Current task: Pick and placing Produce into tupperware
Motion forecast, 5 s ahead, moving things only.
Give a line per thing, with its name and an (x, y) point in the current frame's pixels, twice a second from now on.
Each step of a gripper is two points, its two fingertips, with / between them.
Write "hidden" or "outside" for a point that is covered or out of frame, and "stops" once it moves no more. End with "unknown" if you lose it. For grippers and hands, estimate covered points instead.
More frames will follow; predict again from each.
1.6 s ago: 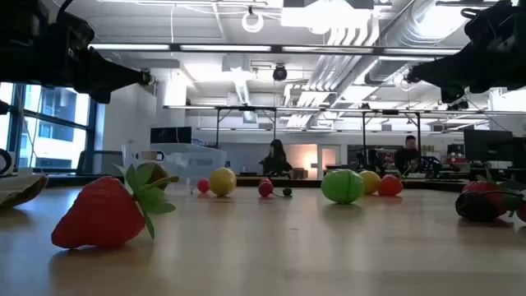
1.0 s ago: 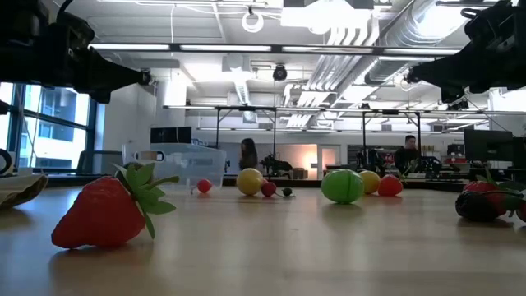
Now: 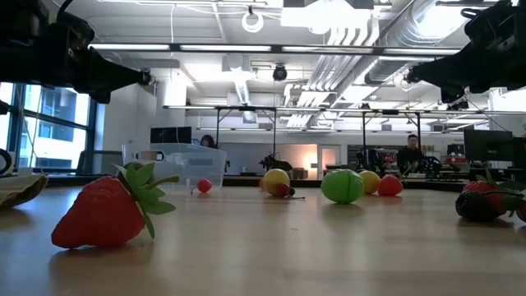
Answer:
robot's left gripper: (144, 78)/(144, 78) (144, 78)/(144, 78) (144, 78)/(144, 78) (144, 78)/(144, 78) (144, 51)/(144, 51) outside (170, 22)/(170, 22) (182, 101)/(182, 101) (192, 138)/(192, 138) (194, 159)/(194, 159) (204, 163)/(204, 163)
robot's right gripper: (411, 75)/(411, 75) (411, 75)/(411, 75) (411, 75)/(411, 75) (411, 74)/(411, 75) (411, 54)/(411, 54) (412, 29)/(412, 29) (414, 24)/(414, 24) (413, 26)/(413, 26) (411, 33)/(411, 33) (409, 42)/(409, 42) (408, 46)/(408, 46)

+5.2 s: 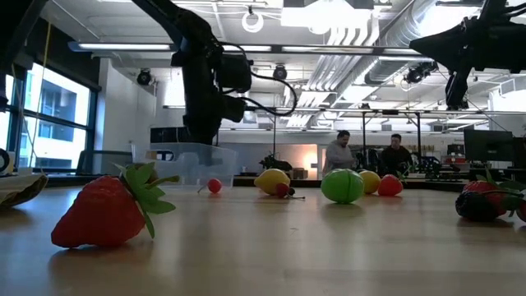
clear plastic tupperware: (185, 167) (193, 166) (201, 166) (205, 165) (205, 165) (210, 165) (208, 165) (206, 165) stops
yellow lemon: (272, 183) (276, 183) (280, 183) stops
bright red cherry: (215, 186) (237, 187) (259, 188) (272, 189) (271, 189) (270, 189) (269, 189) stops
dark red cherry: (282, 190) (286, 190) (290, 191) stops
robot's left gripper: (206, 162)/(206, 162) (204, 158)/(204, 158) (228, 149)/(228, 149) (245, 151)/(245, 151) (242, 155)/(242, 155) (231, 158)/(231, 158) (206, 162)/(206, 162) (185, 162)/(185, 162) (181, 156)/(181, 156) (167, 153)/(167, 153) (174, 153)/(174, 152)

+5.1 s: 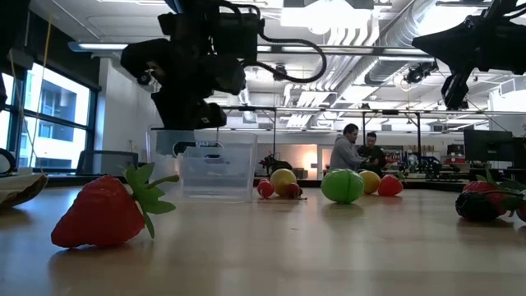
robot's left gripper: (179, 150)/(179, 150) (232, 71)/(232, 71) (221, 56)/(221, 56) (204, 73)/(204, 73) (200, 72)/(200, 72) stops
robot's right gripper: (410, 44)/(410, 44) (409, 45)/(409, 45) (409, 45)/(409, 45) (410, 33)/(410, 34) (418, 15)/(418, 25) (390, 37)/(393, 43) (359, 72)/(364, 76) (346, 114)/(355, 115) (345, 141)/(356, 140) (338, 144)/(348, 143) (335, 159)/(347, 160)

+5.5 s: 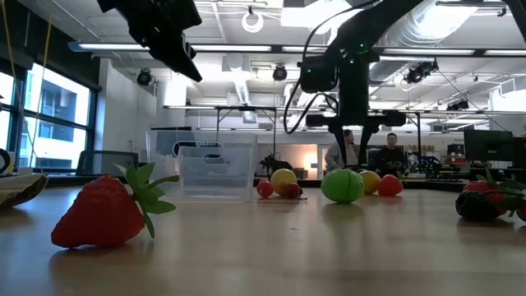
yellow lemon: (367, 183) (367, 183) (366, 183) (361, 183) (362, 182) (362, 182) (360, 182) (353, 182) (346, 181) (341, 180) (333, 169)
robot's left gripper: (199, 80)/(199, 80) (199, 80)/(199, 80) (199, 80)/(199, 80) (199, 80)/(199, 80) (199, 80)/(199, 80) (199, 80)/(199, 80) (199, 80)/(199, 80) (199, 80)/(199, 80) (199, 80)/(199, 80) (199, 80)/(199, 80) (183, 69)/(183, 69)
robot's right gripper: (347, 165)/(359, 165) (351, 160)/(378, 159) (352, 184)/(384, 186) (349, 188)/(381, 192) (347, 188)/(378, 192) (347, 188)/(374, 191) (350, 189)/(370, 191) (340, 187)/(360, 191) (330, 185)/(346, 188) (327, 183)/(341, 187) (318, 172)/(327, 177)

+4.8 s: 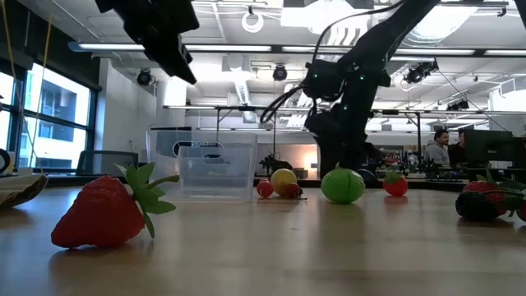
yellow lemon: (339, 179) (322, 152) (287, 138) (247, 128) (223, 128) (224, 145) (224, 161) (221, 172) (217, 177) stops
robot's left gripper: (192, 82)/(192, 82) (165, 21)/(165, 21) (141, 35)/(141, 35) stops
robot's right gripper: (323, 181)/(335, 185) (312, 156)/(321, 162) (263, 63)/(268, 74) (222, 74)/(227, 84) (218, 161)/(222, 163) (220, 172)/(223, 172) (216, 171)/(220, 170) (212, 168)/(217, 169) (211, 167)/(217, 169) (208, 96)/(221, 107) (276, 99)/(295, 104)

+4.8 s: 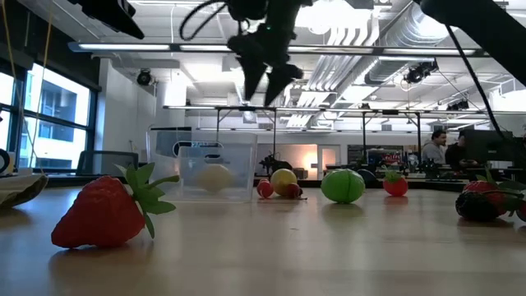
red strawberry: (395, 184) (395, 184) (395, 184) (395, 184) (396, 184) (396, 184) (397, 184) (396, 181) (376, 167) (356, 153) (317, 105)
robot's right gripper: (250, 101)/(267, 106) (327, 110)/(353, 113) (370, 146)/(402, 149) (376, 171)/(409, 176) (376, 181)/(411, 189) (380, 193)/(415, 199) (379, 193)/(415, 198) (385, 194)/(412, 198) (386, 194)/(406, 197) (352, 169)/(369, 173) (280, 53)/(289, 63)

